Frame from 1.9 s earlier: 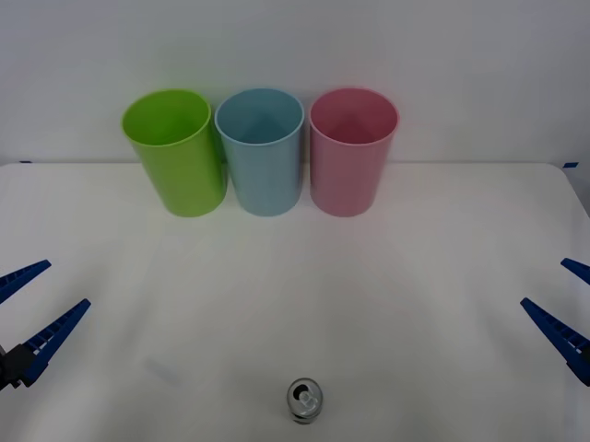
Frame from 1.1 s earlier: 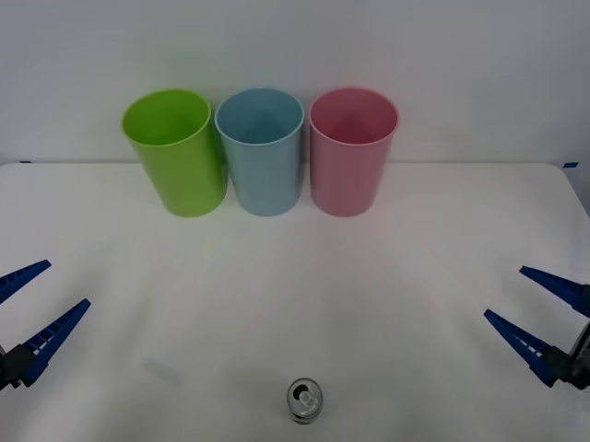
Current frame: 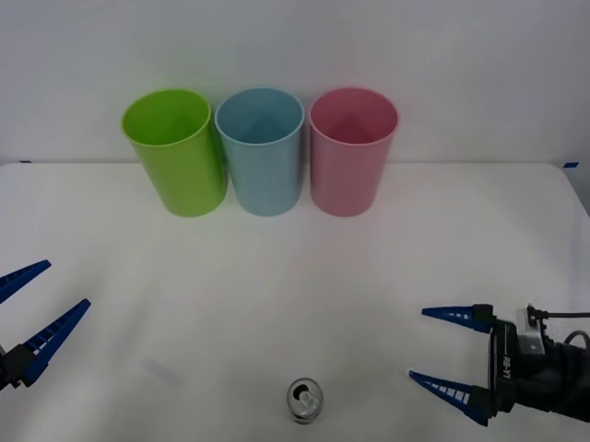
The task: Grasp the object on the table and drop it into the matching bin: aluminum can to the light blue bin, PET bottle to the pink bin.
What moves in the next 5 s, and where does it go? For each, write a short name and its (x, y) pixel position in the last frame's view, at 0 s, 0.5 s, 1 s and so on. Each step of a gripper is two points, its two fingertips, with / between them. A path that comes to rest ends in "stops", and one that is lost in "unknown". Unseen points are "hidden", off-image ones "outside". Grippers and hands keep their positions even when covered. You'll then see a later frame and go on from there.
aluminum can: (304, 401) (304, 401) (304, 401) (304, 401) (304, 401) (304, 401) (304, 401) (305, 397) (307, 385) (315, 349) (318, 303)
robot's right gripper: (413, 371)/(424, 313) (384, 404)/(387, 338) (368, 424)/(369, 351) (339, 432)/(343, 359) (313, 437)/(320, 365) (289, 438)/(300, 366) (283, 434)/(294, 364) (288, 403)/(290, 388) (289, 387)/(290, 383) (294, 349)/(295, 345) (296, 302)/(297, 298)

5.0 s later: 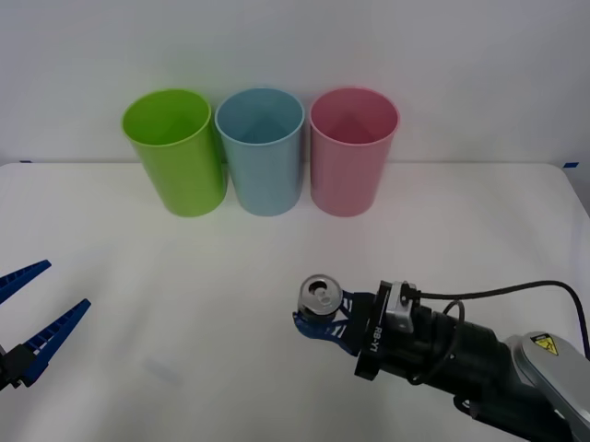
aluminum can: (318, 303) (316, 251) (301, 194) (279, 136) (262, 96) (252, 75) (251, 75) hidden hidden hidden hidden
robot's right gripper: (296, 302)/(297, 298) (295, 250)/(297, 246) (283, 183)/(285, 181) (258, 126)/(260, 124) (245, 84)/(248, 83) (238, 65)/(241, 64) (239, 66)/(242, 65) (224, 72)/(260, 59) (216, 80)/(269, 57) (226, 104)/(277, 75) (250, 154)/(297, 117)

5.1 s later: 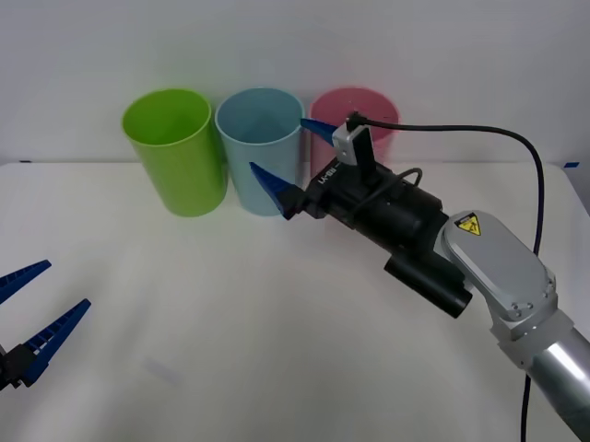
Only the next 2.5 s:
robot's right gripper: (254, 162)/(300, 124) (292, 224)/(335, 182) (335, 265)/(374, 218) (377, 284)/(416, 236) (418, 306)/(457, 258) (451, 324)/(491, 277)

